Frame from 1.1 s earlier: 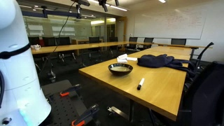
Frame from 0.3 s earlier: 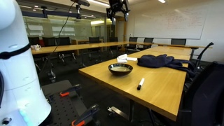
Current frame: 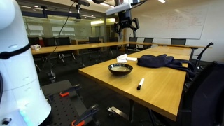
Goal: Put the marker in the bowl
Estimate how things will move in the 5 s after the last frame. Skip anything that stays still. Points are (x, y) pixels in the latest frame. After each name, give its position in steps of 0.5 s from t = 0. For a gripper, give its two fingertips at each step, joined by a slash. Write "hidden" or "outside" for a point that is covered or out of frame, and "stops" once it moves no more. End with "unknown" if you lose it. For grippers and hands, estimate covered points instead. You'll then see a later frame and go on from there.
white marker with black cap: (141, 84) (141, 84) (141, 84) (141, 84) (141, 84) (141, 84) (139, 74) (135, 59) (125, 59) (121, 64) (120, 69)
gripper: (135, 37)/(122, 39) (136, 57)/(123, 56) (140, 72)/(126, 69) (144, 78)/(131, 75) (146, 82)/(135, 80) (143, 82)/(140, 82) (142, 76)/(139, 76) (138, 56)/(135, 56) (126, 56)/(124, 56) (124, 62)/(120, 62) (128, 57)/(119, 55)

